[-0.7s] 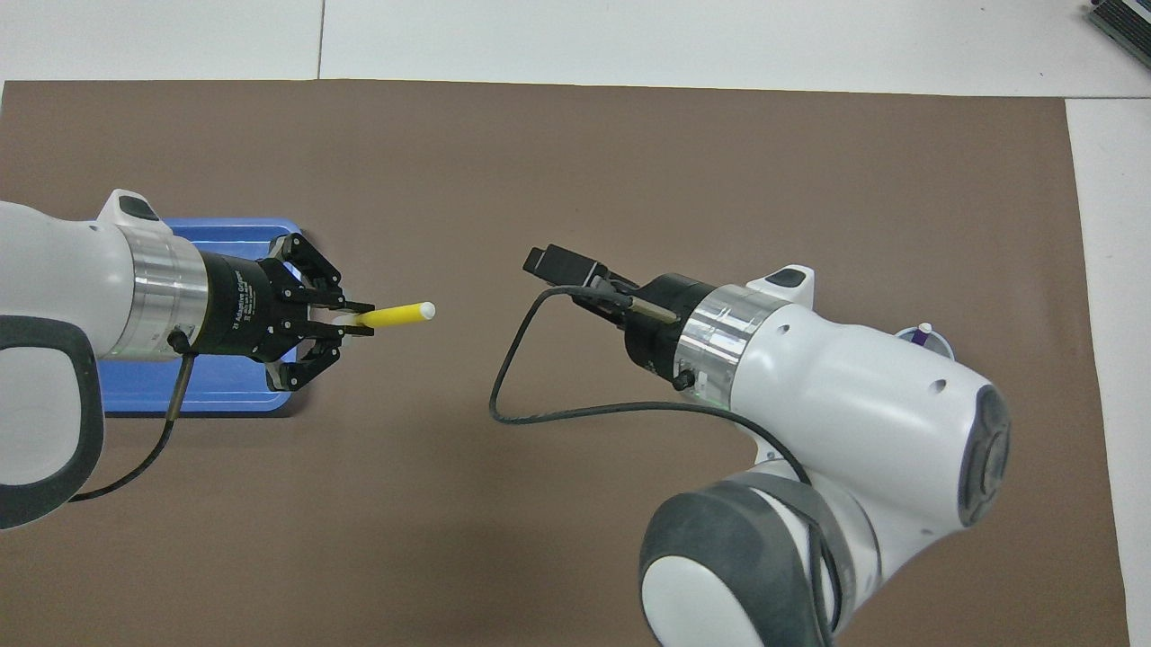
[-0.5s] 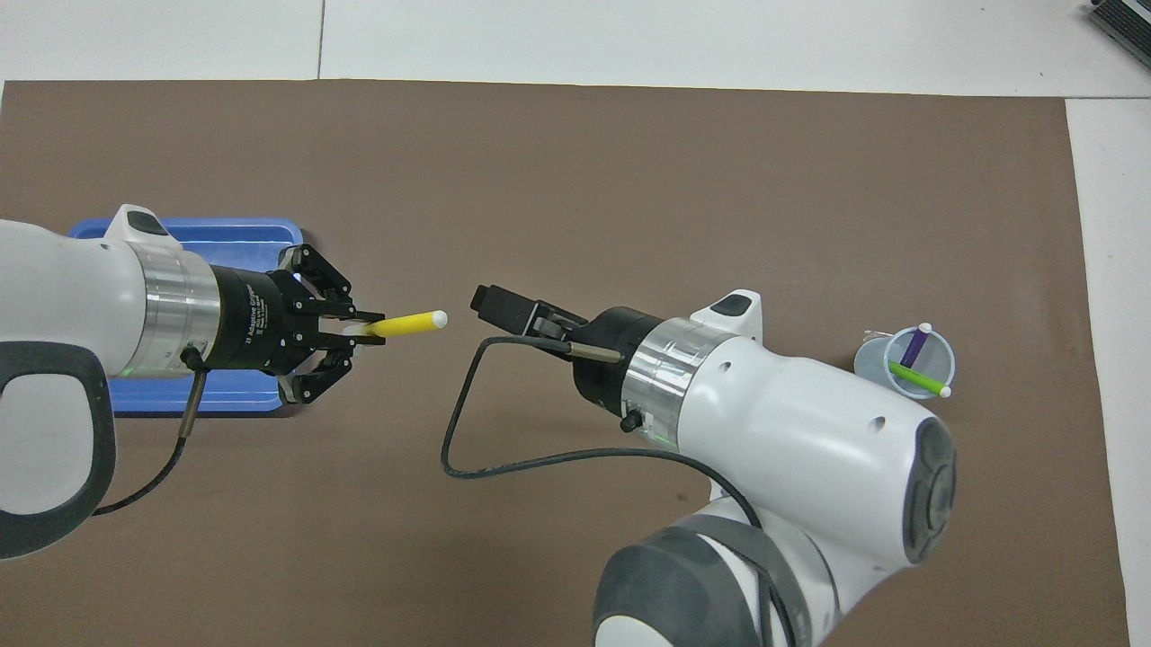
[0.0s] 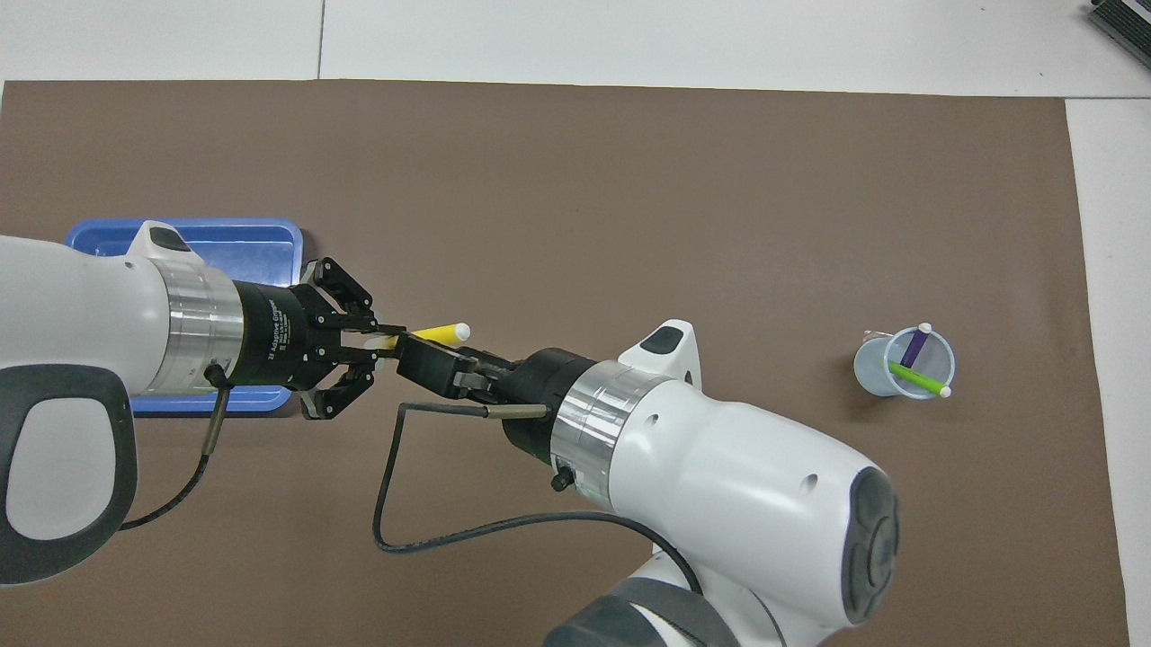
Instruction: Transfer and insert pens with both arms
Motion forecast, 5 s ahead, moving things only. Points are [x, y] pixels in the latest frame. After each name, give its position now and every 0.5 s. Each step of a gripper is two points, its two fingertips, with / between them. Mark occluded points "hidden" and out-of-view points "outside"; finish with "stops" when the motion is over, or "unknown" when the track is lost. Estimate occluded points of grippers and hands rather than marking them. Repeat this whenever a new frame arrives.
yellow pen: [419, 336] [421, 353] [419, 356] [419, 356] [461, 349] [567, 345] [720, 344] [860, 340] [937, 343] [925, 353] [912, 359]
robot's left gripper: [396, 332]/[396, 349] [401, 347]/[401, 365] [400, 348]/[400, 366] [399, 348]/[400, 366] [395, 331]/[396, 383] [355, 334]/[340, 401] [222, 364]/[168, 436] [111, 387]/[33, 435] [71, 376]/outside [69, 355]/outside [69, 341]/outside
robot's right gripper: [479, 361]/[404, 345] [467, 357]/[407, 346] [452, 348]/[426, 343] [447, 347]/[431, 344] [459, 340]/[444, 336] [590, 325]/[576, 325] [761, 324]/[746, 328] [919, 313]/[905, 321] [959, 311]/[946, 319] [945, 327]/[932, 334] [941, 332]/[915, 344]

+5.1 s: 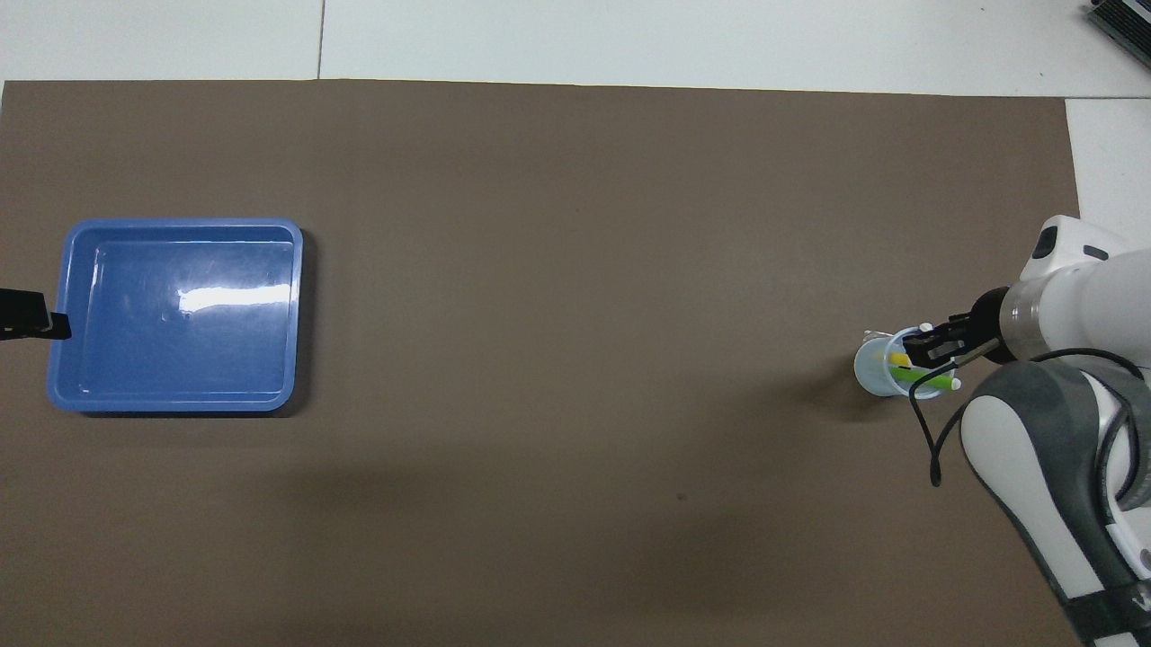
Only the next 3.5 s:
robot's left gripper: [54, 326]/outside [48, 277]/outside [113, 279]/[12, 298] [119, 280]/[14, 295] [103, 282]/outside stops
robot's right gripper: [952, 325]/[911, 343] [1054, 336]/[971, 370] [1050, 344]/[963, 371] [1043, 313]/[954, 328] [1046, 305]/[956, 314] [1053, 305]/[962, 313] [1070, 305]/[978, 311] [1072, 304]/[980, 309]

